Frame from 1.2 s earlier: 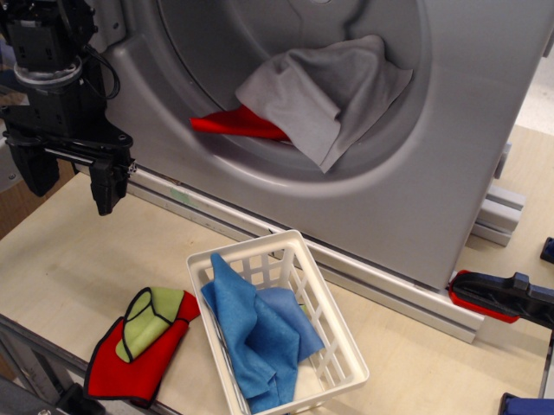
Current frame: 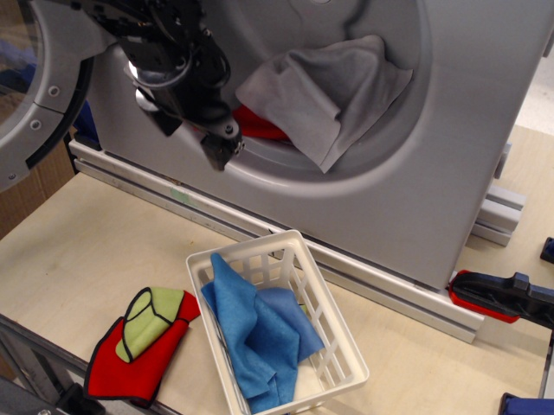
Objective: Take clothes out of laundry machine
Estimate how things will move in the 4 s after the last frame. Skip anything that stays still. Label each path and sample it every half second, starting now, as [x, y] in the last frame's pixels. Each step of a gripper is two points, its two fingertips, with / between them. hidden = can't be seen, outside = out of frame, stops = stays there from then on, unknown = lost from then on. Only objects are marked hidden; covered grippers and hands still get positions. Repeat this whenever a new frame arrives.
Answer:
grey cloth: [325, 97] [325, 97] [328, 99] [337, 104] [338, 116] [331, 144] [323, 172] [315, 223] [301, 270]
plain red cloth: [246, 124] [246, 124] [249, 124] [256, 123] [253, 135] [237, 170] [221, 206] [223, 261] [219, 310]
bright blue cloth: [252, 337] [252, 337] [252, 337] [252, 337] [252, 337] [252, 337] [252, 337] [251, 338] [240, 343]
black robot gripper: [168, 134]/[218, 169] [206, 91]/[254, 124] [240, 81]/[283, 111] [263, 114]/[300, 139] [266, 132]/[296, 153] [256, 169]/[278, 183] [246, 205]/[260, 213] [248, 262]/[258, 267] [240, 313]/[249, 318]

